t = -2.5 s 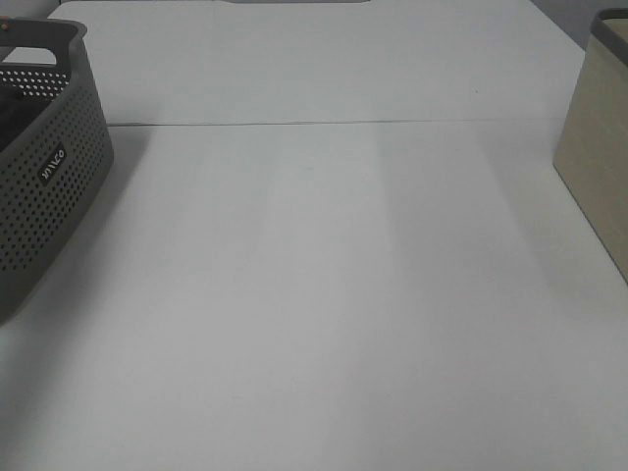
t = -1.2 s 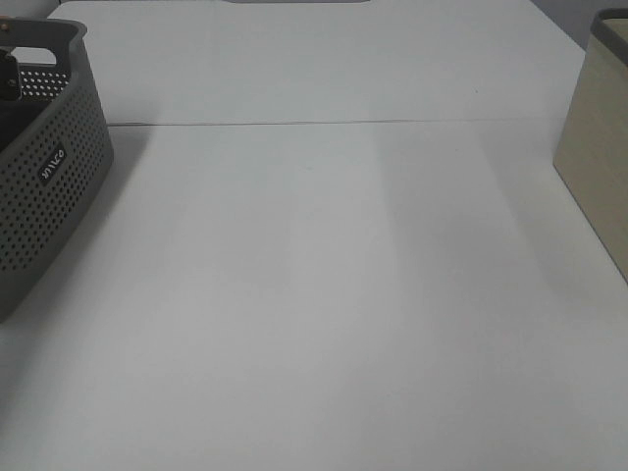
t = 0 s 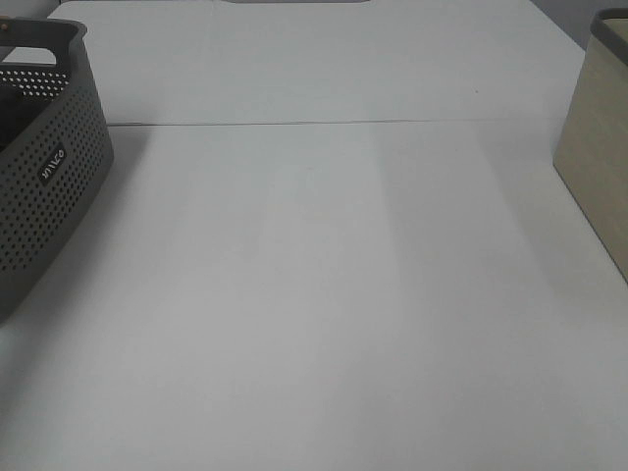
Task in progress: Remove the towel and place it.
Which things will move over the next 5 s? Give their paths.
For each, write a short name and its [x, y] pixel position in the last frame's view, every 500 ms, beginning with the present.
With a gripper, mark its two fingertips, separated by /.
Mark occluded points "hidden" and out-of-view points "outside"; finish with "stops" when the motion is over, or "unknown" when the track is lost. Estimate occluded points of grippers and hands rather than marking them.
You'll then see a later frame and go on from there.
dark gray towel: [15, 114] [15, 103] [23, 66] [113, 88] [167, 109] [176, 100] [194, 87] [197, 88] [214, 89] [215, 91] [204, 80]
right gripper: outside outside outside outside outside [514, 128]/[516, 110] [383, 101]/[386, 85] [274, 161]/[277, 147] [276, 162]/[279, 150] [291, 157]/[292, 148] outside

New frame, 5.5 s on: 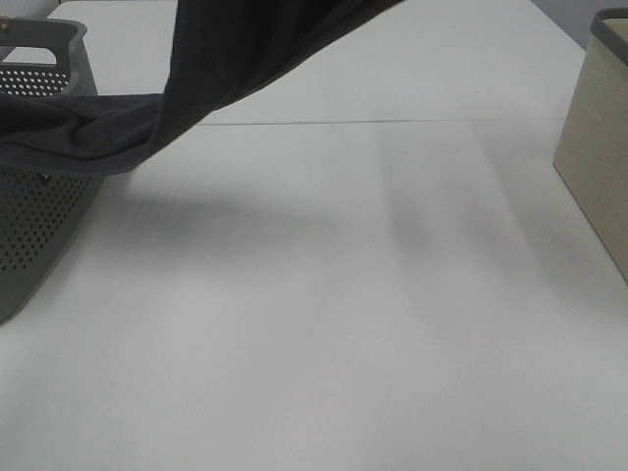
dark gray towel: [191, 69] [240, 75] [289, 81] [320, 87] [285, 85] [293, 73] [326, 70] [327, 70] [313, 79] [303, 101] [301, 134]

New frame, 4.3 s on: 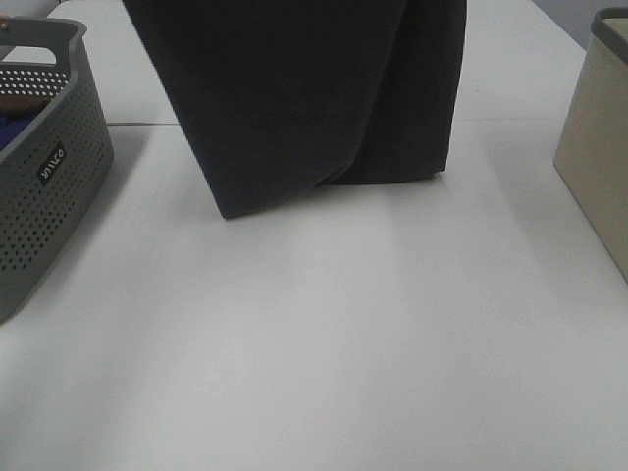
dark gray towel: [304, 90] [302, 123] [299, 155] [314, 265] [310, 321] [316, 332] stops
left gripper: outside outside [12, 167]/[22, 155] [22, 357]/[35, 343] [29, 469]/[41, 465] outside outside outside outside outside outside
right gripper: outside outside [508, 73]/[521, 85] [540, 234]/[554, 248] [574, 380]/[589, 391] [592, 451]/[607, 461] outside outside outside outside outside

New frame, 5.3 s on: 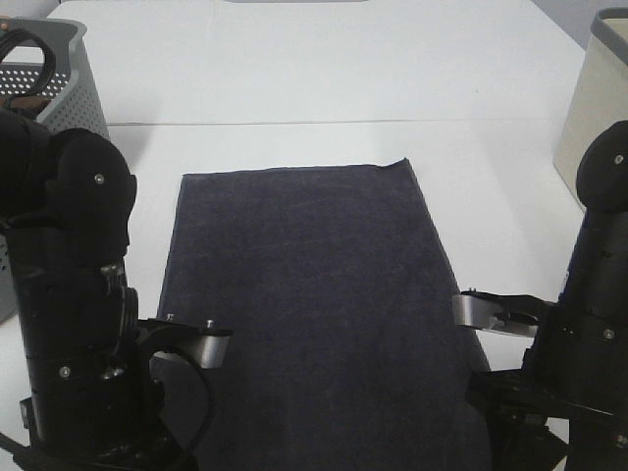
dark gray towel: [316, 336] [316, 336] [316, 336] [316, 336] [316, 336] [316, 336] [316, 336] [316, 336] [316, 336] [315, 334] [309, 323]
left gripper: outside [137, 426]/[210, 454] [131, 220]/[198, 238] [111, 165]/[174, 166] [157, 181]/[214, 179] [166, 182]/[219, 178] [153, 189]/[205, 181] [159, 189]/[210, 181] [198, 192]/[244, 187] [215, 189]/[223, 188] [218, 162]/[223, 161]
right gripper: outside [495, 429]/[565, 421] [487, 194]/[548, 198] [440, 119]/[490, 127] [403, 134]/[446, 142] [399, 160]/[438, 170] [400, 164]/[437, 179] [398, 163]/[435, 176] [368, 169]/[405, 171] [396, 171]/[401, 171] [400, 159]/[404, 160]

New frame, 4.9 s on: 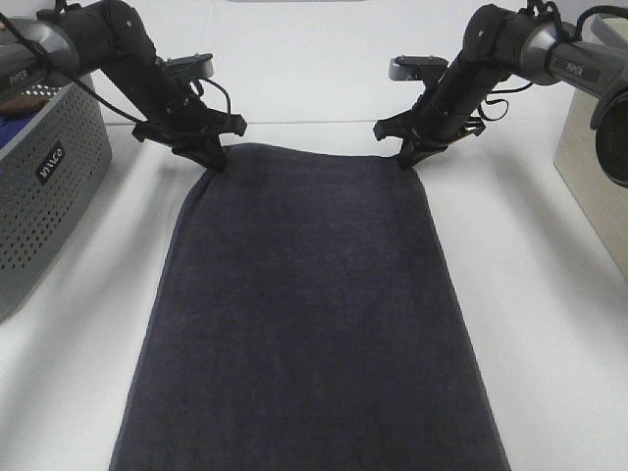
dark gray towel: [309, 325] [309, 310] [309, 294] [308, 293] [307, 302] [305, 304] stops
left gripper: [217, 168]/[222, 167] [228, 128]/[233, 125] [238, 87]/[244, 83] [239, 89]/[245, 86] [241, 118]/[246, 114] [241, 114]/[246, 109] [239, 112]/[242, 100] [235, 109]/[239, 97] [235, 130]/[240, 117] [223, 124]/[227, 113] [236, 134]/[241, 124]
right gripper: [401, 166]/[406, 166] [389, 116]/[393, 119] [376, 67]/[380, 73] [373, 66]/[377, 72] [370, 86]/[374, 92] [367, 92]/[372, 99] [370, 88]/[385, 105] [374, 65]/[379, 85] [374, 69]/[379, 94] stops

